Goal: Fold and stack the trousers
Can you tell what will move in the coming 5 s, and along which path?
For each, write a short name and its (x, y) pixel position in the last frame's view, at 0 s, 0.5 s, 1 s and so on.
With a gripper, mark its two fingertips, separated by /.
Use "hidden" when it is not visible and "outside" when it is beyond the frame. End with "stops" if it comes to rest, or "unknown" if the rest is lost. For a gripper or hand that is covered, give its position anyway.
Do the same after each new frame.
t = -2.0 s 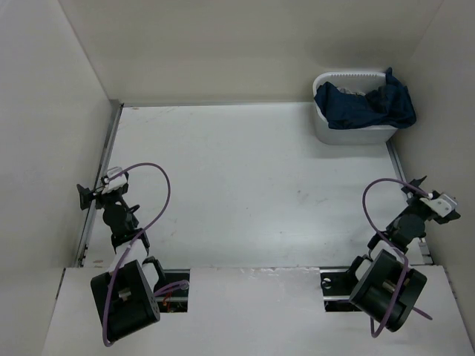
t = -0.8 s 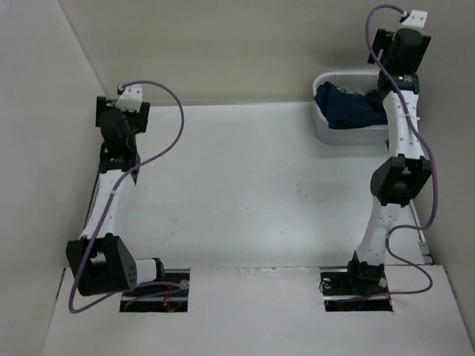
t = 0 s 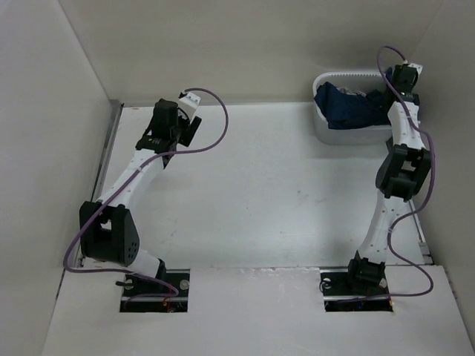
dark blue jeans: (365, 106) (351, 27) (324, 130) (284, 214) (270, 212) (260, 195) (249, 175) (239, 146) (262, 154) (287, 168) (260, 160)
robot's left gripper: (163, 120)/(185, 131) (125, 116)/(155, 123) (114, 111)/(147, 116) (137, 109)/(167, 119) (104, 138)/(136, 141) (81, 148)/(114, 145) (80, 149)/(113, 146) (82, 137)/(116, 135) (220, 138)/(237, 158) (247, 178)/(256, 198) (247, 182)/(248, 183)
robot's right gripper: (391, 105)/(391, 105) outside (319, 62)/(320, 61) (299, 156)/(321, 163) (213, 164)/(236, 161) (194, 200)/(210, 188) (201, 187)/(201, 187) (214, 87)/(214, 87) (340, 88)/(340, 88) (354, 156)/(354, 156) (337, 146)/(337, 146)

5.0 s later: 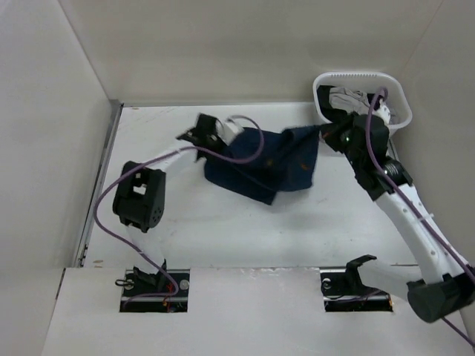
dark blue jeans: (263, 162) (170, 132) (188, 176) (189, 178) (189, 178) (199, 191) (215, 211) (219, 210) (234, 209) (248, 206) (249, 194)
robot's left gripper: (214, 150)/(215, 151) (132, 86)/(135, 87) (187, 220)/(190, 228) (207, 178)/(214, 202) (239, 141)/(251, 156) (241, 152)/(243, 153) (273, 211)/(273, 226) (226, 185)/(231, 202) (198, 213)/(202, 226) (200, 188)/(201, 190) (167, 116)/(181, 128)
robot's right gripper: (323, 122)/(323, 122) (321, 89)/(321, 89) (290, 171)/(290, 171) (281, 157)/(293, 164) (322, 149)/(332, 159) (330, 155)/(340, 165) (319, 179)/(334, 196) (288, 205)/(300, 220) (306, 206)/(306, 206) (339, 216)/(339, 216) (341, 219)/(341, 219)

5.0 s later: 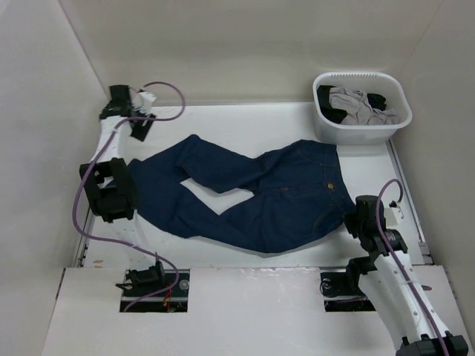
dark blue jeans: (249, 194) (251, 194) (252, 194) (248, 185) (243, 165) (254, 188) (252, 194) (252, 195) (250, 195) (248, 198) (243, 207)
robot's left gripper: (127, 128)/(143, 136) (133, 159)/(146, 161) (139, 169)/(142, 169) (123, 146)/(125, 147) (92, 125)/(94, 125) (88, 214)/(92, 215) (83, 210)/(100, 215) (135, 149)/(148, 153) (133, 165)/(136, 166) (102, 170)/(103, 171) (107, 162)/(109, 163)
robot's right gripper: (345, 216)/(345, 216) (355, 207)/(355, 207) (359, 206)/(359, 206) (358, 197)/(358, 197) (367, 181)/(367, 181) (376, 222)/(376, 228) (382, 197)/(387, 217) (350, 174)/(362, 191) (333, 183)/(347, 203) (329, 213)/(329, 213) (331, 161)/(349, 176)

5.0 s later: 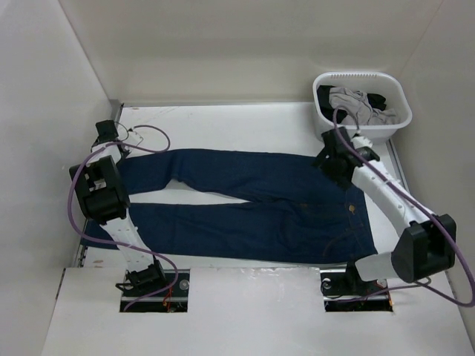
robot's left gripper: (107, 164)/(108, 165) (107, 160)/(109, 161) (105, 158)/(107, 159) (103, 155)/(104, 157) (102, 152)/(104, 153) (102, 151)/(104, 153) (88, 149)/(90, 151) (106, 138)/(119, 146) (111, 165)/(125, 166) (113, 156)/(127, 153) (112, 152)/(125, 149)
robot's right gripper: (320, 168)/(339, 183) (343, 169)/(364, 179) (350, 169)/(351, 169) (345, 169)/(361, 183) (354, 164)/(367, 182) (353, 168)/(362, 184) (359, 179)/(359, 179) (346, 149)/(346, 149) (348, 150)/(348, 150) (356, 150)/(356, 150) (358, 151)/(358, 151)

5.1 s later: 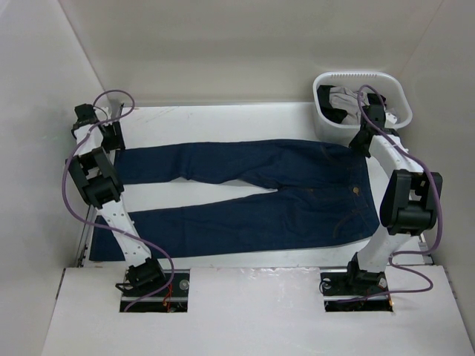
dark blue jeans: (244, 199) (244, 199) (245, 177) (246, 192) (251, 207) (254, 208) (254, 208) (254, 212) (255, 216) stops
robot's left gripper: (112, 152)/(125, 149) (124, 152)/(126, 151) (105, 100)/(107, 101) (103, 148)/(106, 148) (102, 211)/(105, 211) (110, 231)/(112, 232) (104, 228)/(107, 230) (104, 232)/(111, 238) (108, 217)/(118, 234) (128, 208)/(130, 224) (157, 182)/(154, 197)
robot's right gripper: (358, 151)/(358, 151) (358, 151)/(358, 151) (365, 125)/(365, 125) (375, 150)/(375, 150) (378, 184)/(379, 185) (375, 188)/(382, 211) (368, 200)/(371, 209) (382, 197)/(384, 203) (382, 200)/(385, 213) (379, 199)/(384, 217) (374, 194)/(381, 219)

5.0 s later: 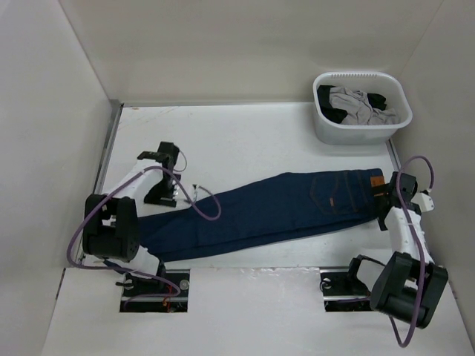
dark blue jeans: (255, 216) (255, 216) (252, 209) (256, 178) stops
robot's left gripper: (153, 188)/(150, 203) (234, 188)/(232, 203) (249, 194)/(249, 207) (237, 157)/(240, 171) (132, 161)/(141, 174) (124, 193)/(129, 196) (123, 144)/(124, 146) (117, 184)/(118, 186) (110, 183)/(111, 185) (106, 185)/(110, 193) (87, 145)/(98, 155)
robot's right gripper: (375, 195)/(382, 220) (350, 180)/(369, 199) (348, 187)/(366, 206) (359, 197)/(374, 218) (361, 195)/(377, 216) (365, 193)/(381, 213) (364, 194)/(381, 214) (365, 196)/(381, 216) (375, 196)/(384, 210) (367, 194)/(379, 215) (366, 191)/(376, 211)

